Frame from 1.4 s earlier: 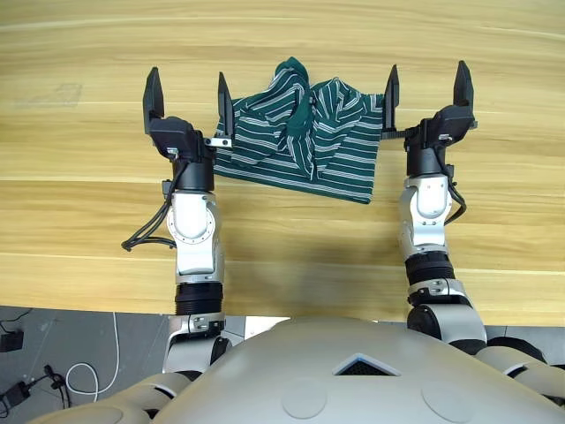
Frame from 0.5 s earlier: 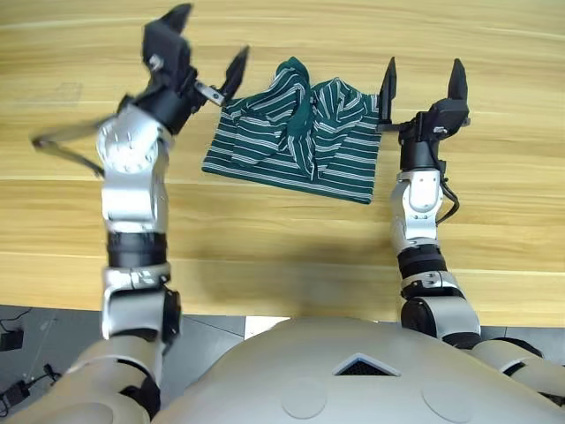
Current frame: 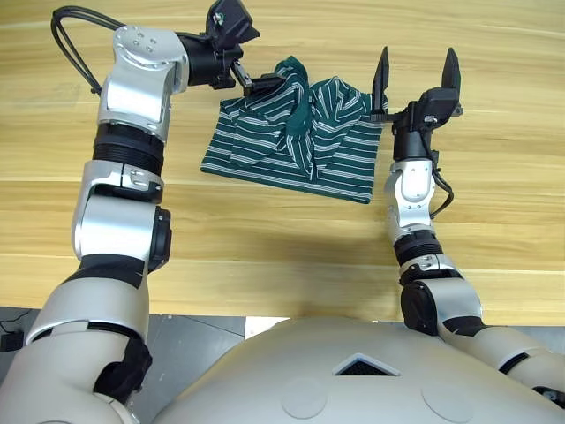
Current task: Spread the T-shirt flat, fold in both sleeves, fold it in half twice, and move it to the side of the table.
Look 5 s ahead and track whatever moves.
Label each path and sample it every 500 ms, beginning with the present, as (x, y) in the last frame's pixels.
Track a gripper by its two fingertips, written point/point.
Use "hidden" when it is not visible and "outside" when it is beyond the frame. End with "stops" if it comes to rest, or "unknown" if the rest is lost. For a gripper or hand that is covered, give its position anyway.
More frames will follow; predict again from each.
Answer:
green striped T-shirt: (300, 138) (300, 138) (300, 138) (300, 138) (295, 132) (284, 113) (285, 106) stops
left gripper: (259, 34)/(286, 79) (263, 51)/(282, 83) (268, 68)/(278, 87) (272, 85)/(275, 90) (260, 63)/(263, 69) (241, 9)/(242, 14) (263, 0)/(265, 1) (277, 1)/(278, 4) (290, 1)/(292, 7) (297, 1)/(299, 7) (289, 0)/(291, 5)
right gripper: (386, 46)/(450, 48) (382, 47)/(447, 47) (378, 48)/(444, 47) (374, 49)/(441, 46) (360, 57)/(426, 48) (304, 98)/(364, 69) (285, 133)/(337, 102) (274, 128)/(325, 97) (263, 123)/(313, 92) (257, 115)/(302, 87) (263, 94)/(290, 78)

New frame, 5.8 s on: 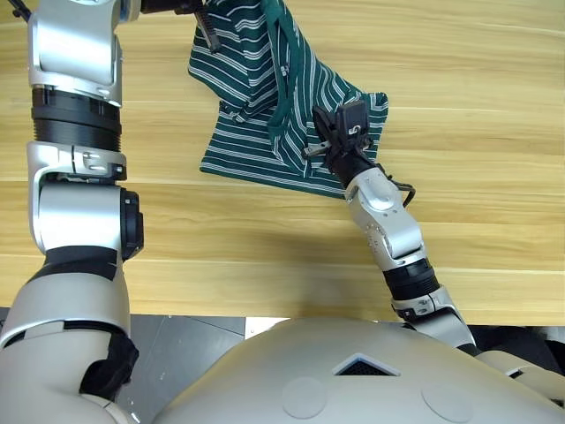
green striped T-shirt: (282, 103) (282, 103) (282, 106) (284, 107) (284, 107) (285, 108) (284, 108) (277, 100) (294, 148) (291, 165) (291, 164)
left gripper: (247, 0)/(249, 0) (247, 0)/(249, 0) (250, 0)/(252, 0) (253, 0)/(255, 0) (257, 0)/(258, 1) (260, 0)/(262, 3) (261, 0)/(263, 4) (217, 0)/(220, 0) (283, 185)/(284, 189) (288, 223)/(289, 228) (281, 219)/(282, 224)
right gripper: (314, 108)/(335, 104) (292, 136)/(314, 130) (272, 171)/(309, 148) (262, 165)/(304, 133) (257, 141)/(298, 110) (258, 125)/(284, 105) (270, 118)/(275, 115) (335, 61)/(342, 57) (344, 155)/(344, 140) (349, 200)/(351, 189) (359, 198)/(361, 183)

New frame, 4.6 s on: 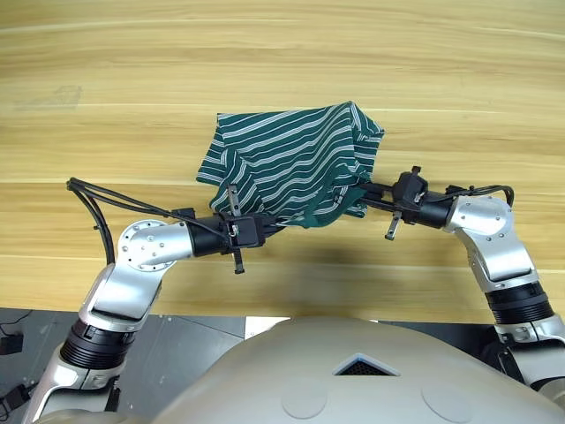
green striped T-shirt: (291, 164) (291, 164) (292, 167) (292, 170) (295, 166) (298, 162) (298, 163) (298, 162) (319, 97) (331, 60) (338, 32)
left gripper: (284, 221)/(285, 226) (281, 218)/(282, 223) (280, 219)/(280, 225) (278, 223)/(279, 228) (275, 191)/(276, 198) (274, 162)/(276, 170) (273, 173)/(276, 181) (271, 167)/(274, 176) (213, 33)/(217, 35) (220, 0)/(224, 0) (248, 0)/(250, 0)
right gripper: (352, 196)/(355, 185) (361, 199)/(363, 183) (364, 209)/(370, 190) (372, 215)/(380, 195) (370, 218)/(380, 201) (358, 215)/(371, 198) (357, 205)/(366, 188) (359, 198)/(364, 188) (457, 39)/(461, 38) outside outside

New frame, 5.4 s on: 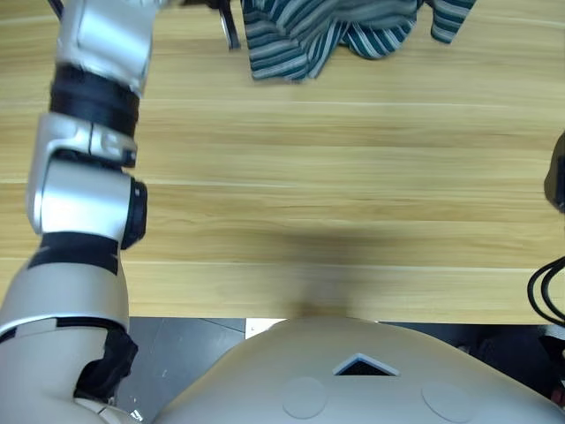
green striped T-shirt: (344, 11) (333, 76) (321, 142) (319, 169) (325, 171) (330, 173) (334, 176) (337, 180) (336, 180) (325, 182) (311, 184)
left gripper: (269, 0)/(271, 0) (271, 106)/(272, 108) (273, 211)/(273, 216) (269, 219)/(274, 230) (260, 162)/(275, 182) (252, 105)/(275, 133) (237, 96)/(262, 128) (214, 79)/(239, 113) (250, 58)/(272, 94) (271, 84)/(287, 119) (227, 99)/(245, 132)
right gripper: outside outside (375, 235)/(375, 226) (382, 216)/(387, 197) (393, 184)/(406, 148) (405, 153)/(425, 99) (411, 156)/(435, 101) (415, 172)/(441, 119) (411, 174)/(435, 120) (406, 175)/(431, 122) (406, 177)/(435, 127)

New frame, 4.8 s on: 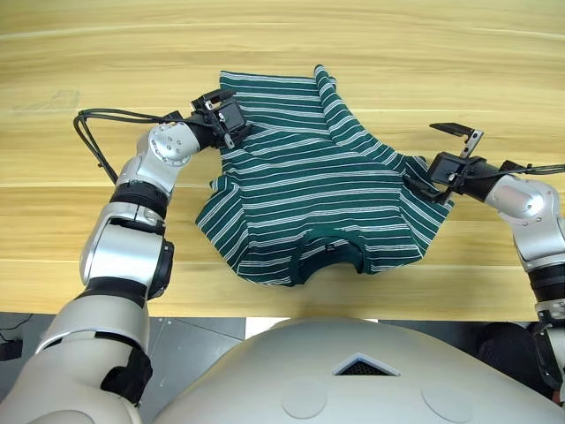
green striped T-shirt: (312, 184) (311, 185) (309, 185) (306, 184) (304, 183) (307, 183) (344, 174) (351, 170) (351, 169) (341, 166) (331, 163)
left gripper: (236, 92)/(253, 126) (213, 109)/(234, 142) (209, 111)/(231, 144) (234, 91)/(255, 126) (230, 63)/(262, 93) (110, 0)/(200, 0) (154, 0)/(236, 17) (208, 30)/(256, 70) (302, 52)/(311, 97) (281, 53)/(293, 100) (261, 55)/(276, 103)
right gripper: (403, 177)/(429, 125) (410, 178)/(443, 129) (403, 150)/(447, 107) (374, 81)/(433, 48) (353, 38)/(416, 8) (361, 107)/(385, 49) (419, 106)/(461, 58) (486, 49)/(550, 34) (525, 0)/(563, 0) (509, 0)/(563, 0) (493, 0)/(563, 0)

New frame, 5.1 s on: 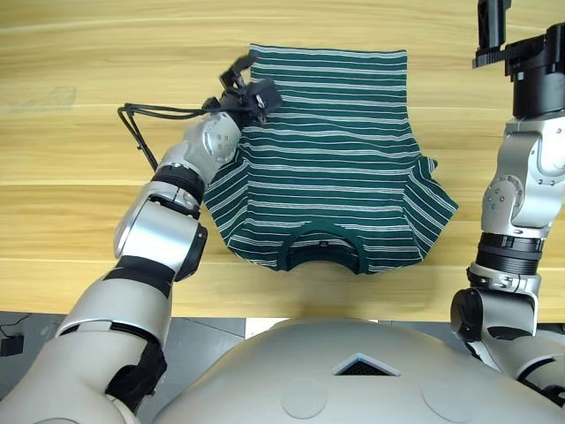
left gripper: (257, 55)/(273, 103) (242, 101)/(255, 136) (228, 147)/(237, 169) (214, 193)/(220, 201) (214, 188)/(219, 197) (214, 184)/(217, 193) (209, 187)/(213, 191) (216, 184)/(220, 187) (231, 179)/(235, 182) (254, 178)/(259, 180) (271, 192)/(275, 194)
right gripper: (490, 0)/(563, 0) (510, 0)/(563, 0) (529, 0)/(563, 0) (549, 0)/(563, 0) (550, 0)/(563, 2) (551, 0)/(563, 4) (546, 0)/(563, 4) (537, 0)/(563, 3) (522, 0)/(563, 1) (507, 0)/(563, 5) (508, 1)/(563, 7)

